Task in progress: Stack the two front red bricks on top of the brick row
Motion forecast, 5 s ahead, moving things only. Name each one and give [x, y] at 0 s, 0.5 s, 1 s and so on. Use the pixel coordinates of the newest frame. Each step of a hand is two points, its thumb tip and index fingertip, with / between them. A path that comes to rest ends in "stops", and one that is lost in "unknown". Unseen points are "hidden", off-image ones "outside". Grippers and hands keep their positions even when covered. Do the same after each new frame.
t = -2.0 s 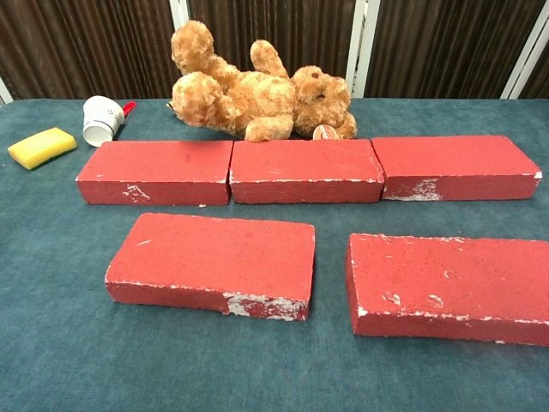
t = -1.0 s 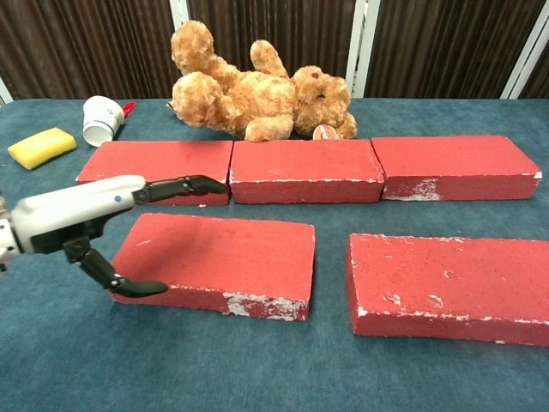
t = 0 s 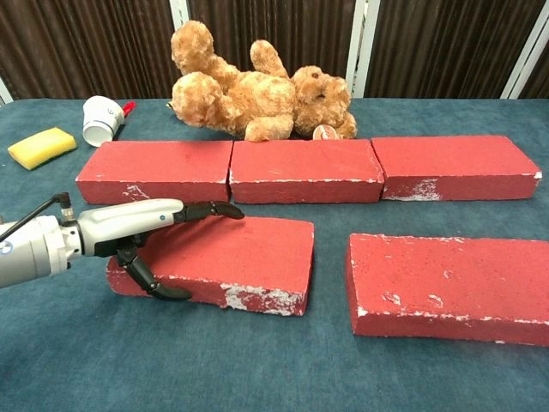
red foam brick: [213, 261] [203, 245] [188, 153] [202, 131] [221, 142] [217, 148] [216, 151] [219, 150] [222, 150] stops
left robot hand: [190, 295]/[244, 216] [184, 280]/[233, 211] [178, 185]/[214, 121] [194, 157]/[220, 104] [213, 168]/[239, 115] [209, 174]/[235, 121] [208, 176]/[234, 117] [211, 174]/[238, 112] [214, 174]/[242, 112] [215, 174]/[246, 115] [213, 176]/[243, 117]

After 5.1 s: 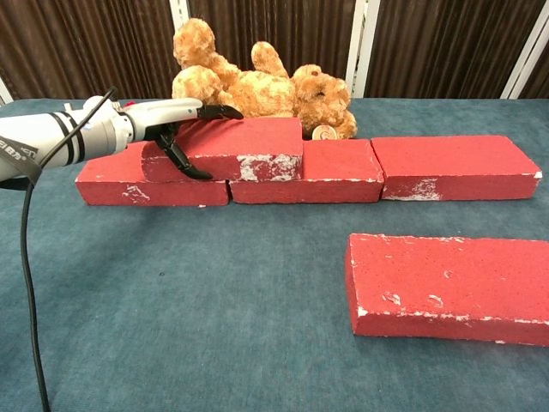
red foam brick: [458, 288] [458, 288] [458, 288] [458, 288] [458, 288] [455, 283] [449, 275] [445, 250] [435, 160] [420, 123] [407, 137]
left robot hand: [212, 177]/[243, 118] [213, 171]/[243, 108] [203, 177]/[243, 102] [114, 207]/[146, 120] [19, 245]/[35, 152] [0, 260]/[14, 165] [0, 265]/[17, 171] [0, 269]/[19, 174] outside outside outside
right robot hand: outside outside outside outside [505, 343]/[429, 232] [487, 333]/[418, 228] [466, 324]/[404, 224] [449, 295]/[397, 198] [437, 198]/[391, 114] [422, 155]/[377, 85] [412, 164]/[366, 104]

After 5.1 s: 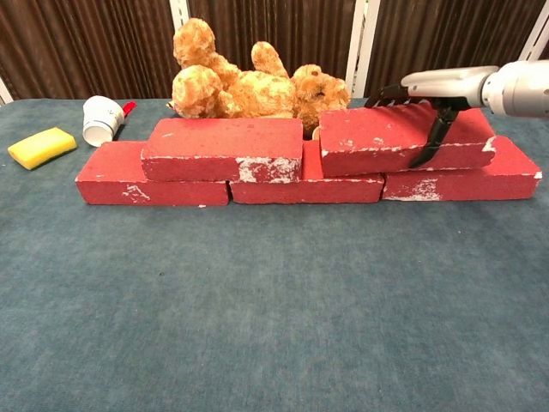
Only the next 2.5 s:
red foam brick: [406, 139] [386, 145] [377, 144] stops
right robot hand: [410, 166]/[365, 106] [391, 172]/[347, 112] [382, 171]/[338, 108] [385, 171]/[340, 111] [387, 165]/[342, 103] [489, 174]/[439, 85]

